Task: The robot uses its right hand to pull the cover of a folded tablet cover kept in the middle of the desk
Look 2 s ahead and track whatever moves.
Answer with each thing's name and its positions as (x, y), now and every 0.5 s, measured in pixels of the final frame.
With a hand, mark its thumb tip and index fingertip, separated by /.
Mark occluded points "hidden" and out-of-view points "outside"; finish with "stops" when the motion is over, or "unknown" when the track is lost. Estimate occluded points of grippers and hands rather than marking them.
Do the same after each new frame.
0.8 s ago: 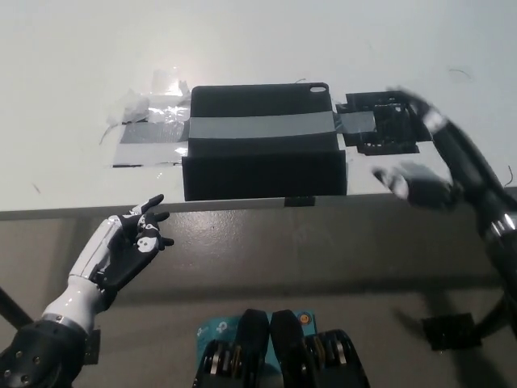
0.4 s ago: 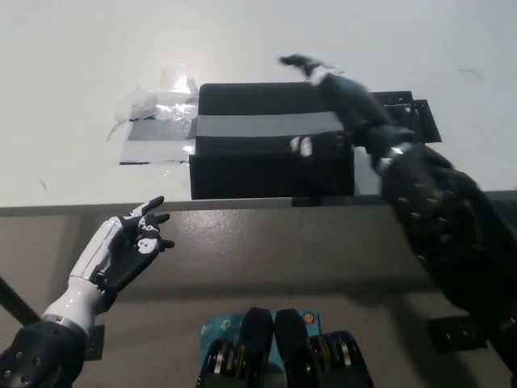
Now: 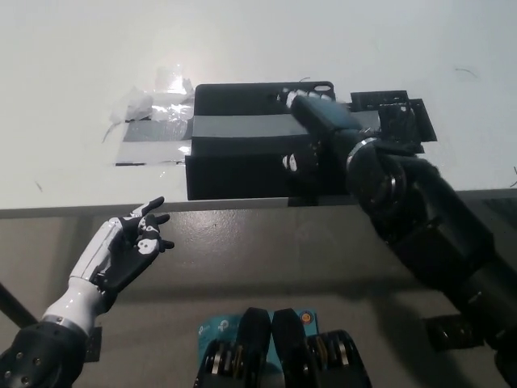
black tablet cover: (267, 142) (265, 142) (271, 143) (267, 170) (266, 171)
left robot hand: (143, 219)/(163, 198) (144, 215)/(164, 193) (144, 214)/(164, 192) (144, 207)/(164, 187) (145, 203)/(165, 182)
right robot hand: (283, 162)/(270, 98) (285, 195)/(272, 141) (291, 203)/(276, 152) (296, 252)/(282, 201) (312, 286)/(313, 233)

